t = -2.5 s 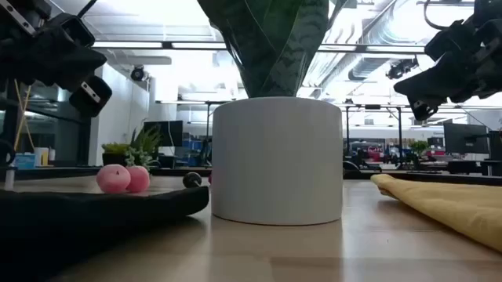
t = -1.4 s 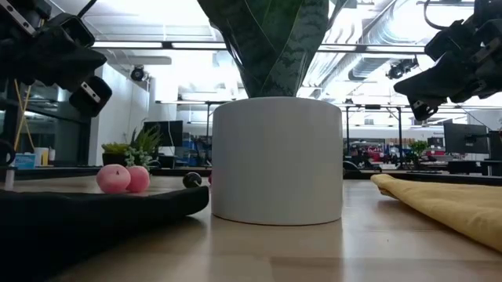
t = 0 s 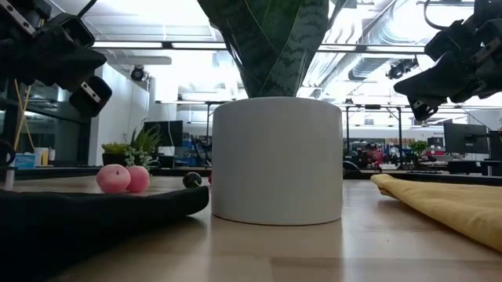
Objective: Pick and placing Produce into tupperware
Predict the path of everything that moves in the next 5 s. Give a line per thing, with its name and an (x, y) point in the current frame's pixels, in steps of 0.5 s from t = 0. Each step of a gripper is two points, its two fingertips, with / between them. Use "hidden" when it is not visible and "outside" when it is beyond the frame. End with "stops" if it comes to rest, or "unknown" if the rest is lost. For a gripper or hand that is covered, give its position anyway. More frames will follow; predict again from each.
robot's left gripper: (103, 62)/(103, 62) (107, 64)/(107, 64) (121, 71)/(121, 71) (126, 48)/(126, 48) outside outside outside outside outside outside outside
robot's right gripper: (395, 90)/(395, 90) (395, 90)/(395, 90) (394, 88)/(394, 88) (381, 76)/(381, 76) (377, 80)/(377, 80) (376, 79)/(376, 79) (375, 82)/(375, 82) stops

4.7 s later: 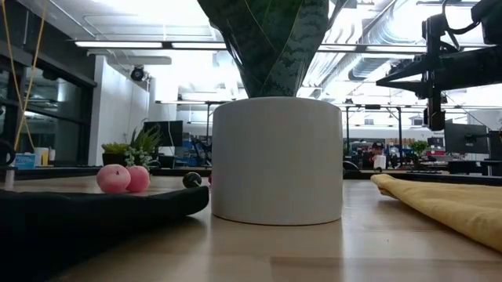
robot's right gripper: (374, 84)/(374, 84) (375, 85)/(375, 85) (376, 81)/(376, 81) (376, 82)/(376, 82) (378, 81)/(378, 81) (381, 78)/(381, 78) stops

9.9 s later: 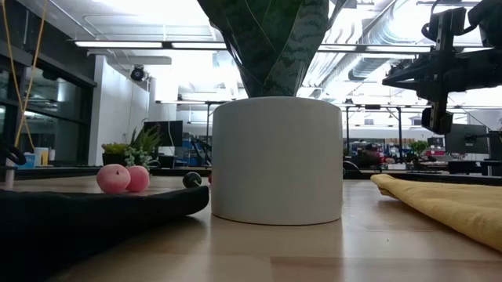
red cherry with stem: hidden hidden hidden hidden hidden hidden (78, 42) (139, 29) (178, 26) (192, 30) (199, 30)
robot's left gripper: outside outside outside outside outside (12, 69)/(1, 57) (82, 50)/(82, 38) (145, 35)/(147, 24) (180, 31)/(184, 23) (193, 34)/(196, 27) (196, 33)/(197, 26)
robot's right gripper: (382, 84)/(382, 84) (382, 85)/(382, 85) (382, 87)/(382, 87) (382, 87)/(382, 87) (382, 87)/(382, 87) (382, 87)/(382, 87) (381, 80)/(381, 80) (380, 60)/(380, 60) (378, 46)/(378, 46) (375, 54)/(375, 54) (375, 58)/(375, 58)

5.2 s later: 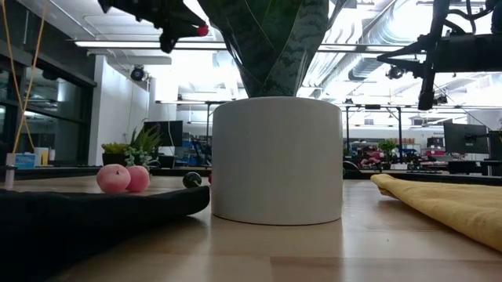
red cherry with stem: (202, 30) (219, 47) (229, 51) hidden hidden hidden hidden hidden hidden hidden hidden
robot's left gripper: (204, 34)/(205, 26) (220, 50)/(221, 43) (229, 55)/(231, 48) (246, 64)/(248, 59) (257, 62)/(258, 56) (263, 55)/(264, 48) (268, 49)/(269, 42) (271, 43)/(272, 35) (273, 41)/(274, 34) (270, 46)/(271, 38) (268, 42)/(268, 33)
robot's right gripper: (375, 59)/(375, 59) (375, 59)/(375, 59) (375, 59)/(375, 59) (375, 59)/(375, 59) (373, 69)/(373, 69) (366, 62)/(366, 74) (339, 44)/(338, 57) (317, 27)/(315, 42) outside/(288, 22) (289, 10)/(286, 29) (295, 29)/(294, 41)

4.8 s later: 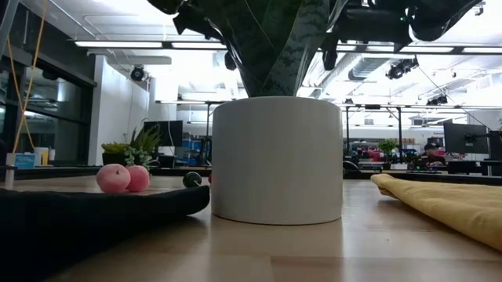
robot's left gripper: (268, 46)/(269, 37) (270, 36)/(271, 26) (271, 36)/(271, 26) stops
robot's right gripper: (296, 15)/(293, 31) (291, 29)/(291, 39) (286, 16)/(286, 26) (286, 11)/(285, 21) (285, 12)/(284, 23) (286, 12)/(284, 22) (284, 10)/(283, 20) (279, 14)/(279, 25) (279, 15)/(279, 23) (279, 17)/(279, 23) (279, 19)/(279, 23)

